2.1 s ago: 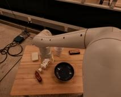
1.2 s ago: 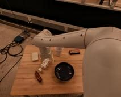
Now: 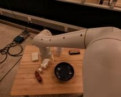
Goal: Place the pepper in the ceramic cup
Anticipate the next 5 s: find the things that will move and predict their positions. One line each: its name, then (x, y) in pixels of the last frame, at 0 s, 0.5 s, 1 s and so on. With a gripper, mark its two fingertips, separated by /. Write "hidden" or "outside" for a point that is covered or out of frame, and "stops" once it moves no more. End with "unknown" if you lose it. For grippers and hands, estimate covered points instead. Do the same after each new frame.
dark red pepper: (39, 77) (39, 77) (39, 77) (39, 77) (39, 77) (39, 77) (39, 77) (39, 77) (38, 76) (36, 74) (35, 72)
robot's right gripper: (42, 64)/(54, 62) (42, 64)/(54, 62) (41, 65)/(53, 63) (35, 70)/(46, 66) (33, 74)/(44, 69) (34, 76)/(44, 72) (32, 78)/(43, 74) (31, 79)/(42, 74) (31, 79)/(42, 74) (35, 77)/(38, 76) (34, 73)/(34, 73)

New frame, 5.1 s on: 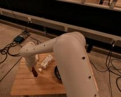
dark red pepper: (34, 72) (38, 63) (41, 55) (44, 48) (47, 46) (50, 46) (52, 46) (52, 45) (53, 45) (55, 44) (56, 45)
robot's right gripper: (33, 71)/(34, 71) (37, 60)/(38, 59) (42, 53)/(43, 53) (46, 47)/(46, 48) (49, 44)/(49, 45) (53, 46)/(53, 46) (54, 46)/(54, 47) (54, 46)/(54, 47) (55, 45)/(55, 46) (57, 45)/(57, 46) (58, 46)/(58, 48)

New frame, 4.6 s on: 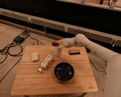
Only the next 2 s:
dark red pepper: (56, 44) (56, 45) (57, 46) (57, 47) (58, 48)
robot's right gripper: (57, 46)/(57, 46) (58, 45)/(58, 49) (58, 44)/(58, 51) (59, 43)/(58, 52) (59, 43)/(58, 52)

